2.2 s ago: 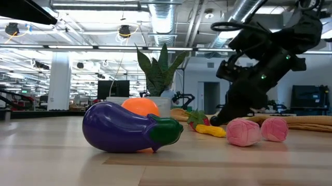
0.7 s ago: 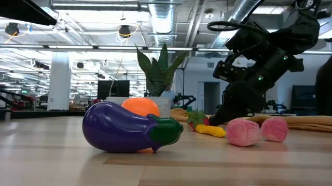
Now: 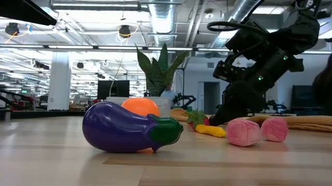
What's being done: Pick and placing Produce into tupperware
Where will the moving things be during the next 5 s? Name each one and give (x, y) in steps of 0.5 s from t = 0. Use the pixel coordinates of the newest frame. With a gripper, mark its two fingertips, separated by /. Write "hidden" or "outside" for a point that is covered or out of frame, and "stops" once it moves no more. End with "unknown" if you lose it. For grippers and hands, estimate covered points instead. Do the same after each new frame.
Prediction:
dark round toy fruit: (216, 121) (217, 97) (191, 73) (167, 67) (151, 82) (150, 83) hidden hidden hidden hidden hidden
robot's left gripper: (55, 22)/(49, 23) (55, 22)/(49, 23) (56, 21)/(49, 22) (56, 21)/(49, 22) (56, 21)/(49, 22) (56, 20)/(49, 22) (56, 20)/(49, 22) (56, 21)/(49, 23) (55, 22)/(48, 23) (59, 21)/(51, 18) (13, 73)/outside
robot's right gripper: (213, 128)/(213, 127) (211, 100)/(211, 100) (189, 58)/(189, 59) (158, 74)/(159, 73) (144, 83)/(147, 83) (144, 84)/(147, 84) (143, 84)/(148, 84) (155, 85)/(158, 84) (188, 85)/(187, 84) (208, 96)/(205, 94) (232, 72)/(229, 72)

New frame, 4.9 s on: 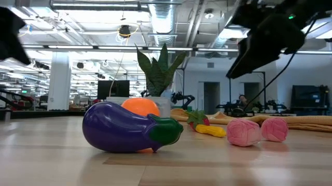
reddish-pink toy produce: hidden hidden hidden hidden hidden hidden hidden (53, 85) (101, 71) (117, 73) (124, 80)
robot's left gripper: (27, 64)/(0, 60) outside outside outside outside outside (8, 124)/outside (74, 77)/(70, 77) (117, 68)/(117, 69) (134, 80)/(136, 81) (137, 86)/(138, 87)
robot's right gripper: (231, 77)/(227, 77) (238, 63)/(233, 63) (241, 58)/(236, 59) (241, 58)/(236, 59) (239, 57)/(235, 58) (239, 56)/(235, 57) (238, 56)/(234, 57) (238, 56)/(234, 57) (238, 56)/(234, 57) (241, 63)/(236, 63) (240, 64)/(236, 63)

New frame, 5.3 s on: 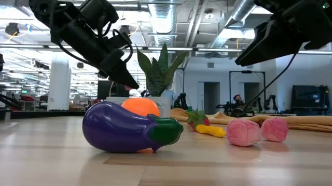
pink plush fruit: (274, 130) (274, 130) (274, 130) (274, 130) (274, 130) (274, 130) (274, 129) (272, 129) (271, 129) (253, 102) (231, 77)
robot's right gripper: (240, 64)/(236, 63) (240, 64)/(236, 63) (240, 64)/(236, 62) (240, 64)/(236, 63) (257, 77)/(248, 79) (279, 115)/(260, 114) (277, 140)/(260, 135) (270, 141)/(260, 138) (268, 140)/(262, 138) (247, 121)/(242, 119) (225, 69)/(221, 69)

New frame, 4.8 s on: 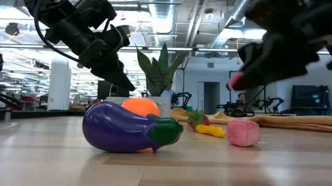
pink plush fruit: (240, 82) (218, 71) (197, 60) (178, 60) (159, 63) (147, 75) hidden hidden hidden hidden hidden
robot's left gripper: (135, 89)/(134, 89) (136, 89)/(133, 89) (133, 72)/(129, 71) (93, 35)/(81, 27) (46, 22)/(19, 7) (35, 21)/(6, 7) (41, 21)/(14, 8) (41, 21)/(15, 9) (46, 34)/(24, 25) (76, 61)/(64, 59) (99, 83)/(88, 82)
robot's right gripper: (233, 88)/(228, 87) (207, 65)/(205, 64) (189, 62)/(188, 62) (177, 44)/(176, 45) (155, 61)/(155, 61) (136, 78)/(137, 78) (141, 86)/(143, 87) (140, 86)/(143, 87) (139, 84)/(142, 85) (163, 53)/(160, 55) (192, 37)/(187, 40)

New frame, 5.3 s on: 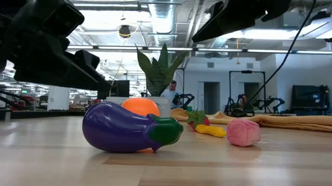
orange toy fruit: (140, 117) (140, 117) (140, 117) (140, 117) (140, 117) (140, 117) (140, 117) (140, 116) (140, 115) (139, 113) (138, 104)
robot's left gripper: (111, 88)/(98, 87) (126, 89)/(110, 88) (131, 90)/(116, 85) (142, 104)/(132, 107) (147, 111)/(137, 115) (146, 111)/(136, 116) (147, 110)/(138, 115) (147, 112)/(138, 117) (161, 133)/(152, 149) (159, 136)/(151, 150) (161, 133)/(151, 148)

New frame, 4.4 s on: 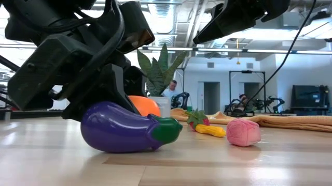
pink plush fruit: hidden hidden hidden hidden (150, 117) (150, 117) (150, 117) (149, 105) (148, 103) (144, 112) (141, 117)
orange toy fruit: (140, 115) (138, 106) (136, 96) (133, 85) (129, 73) (129, 79) (130, 83) hidden hidden (127, 101) (128, 101)
clear plastic tupperware: (138, 111) (138, 111) (138, 111) (138, 111) (138, 111) (138, 111) (138, 111) (136, 102) (134, 100) (130, 107) (128, 111)
robot's left gripper: (160, 135)/(151, 150) (160, 135)/(151, 150) (157, 107)/(150, 117) (152, 57)/(146, 61) (145, 71)/(142, 77) (141, 85)/(140, 90) (141, 89)/(140, 93) (140, 103)/(139, 108) (140, 104)/(139, 109) (142, 100)/(141, 105) (143, 90)/(141, 94)

